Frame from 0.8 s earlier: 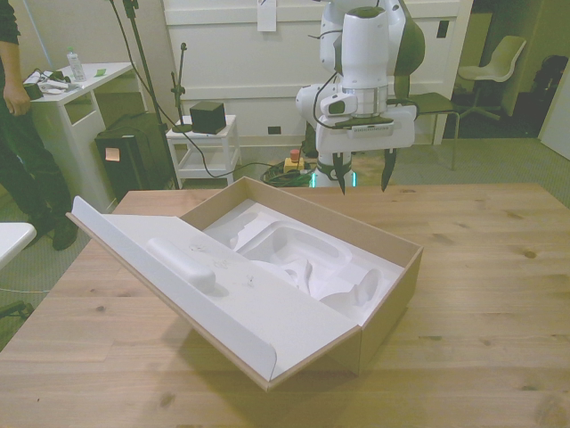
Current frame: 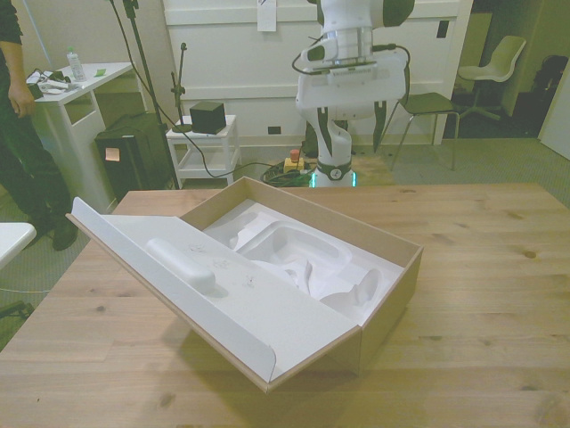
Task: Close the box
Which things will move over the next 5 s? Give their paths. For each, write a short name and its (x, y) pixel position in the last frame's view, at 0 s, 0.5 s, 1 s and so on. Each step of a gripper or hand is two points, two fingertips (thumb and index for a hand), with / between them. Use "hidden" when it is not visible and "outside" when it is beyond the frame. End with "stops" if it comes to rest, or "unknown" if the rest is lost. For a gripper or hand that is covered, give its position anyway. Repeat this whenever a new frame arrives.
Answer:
cardboard box with hinged lid: (256, 278) (256, 278) (256, 278) (256, 278) (256, 278) (256, 278) (256, 278) (256, 278) (256, 278) (265, 269) (279, 254)
robot gripper: (330, 152)/(375, 151) (273, 138)/(318, 135) (216, 124)/(260, 120) (159, 111)/(203, 104) (98, 118)/(136, 117) (47, 125)/(81, 126) (27, 151)/(60, 152) (37, 185)/(70, 190) (51, 218)/(86, 228) (103, 215)/(145, 216) (186, 190)/(237, 171)
human hand: (16, 112)/(23, 115) (16, 111)/(23, 113) (15, 109)/(23, 111) (15, 107)/(22, 110) (17, 105)/(24, 107) (16, 101)/(23, 104) outside outside outside outside (10, 100)/(17, 103)

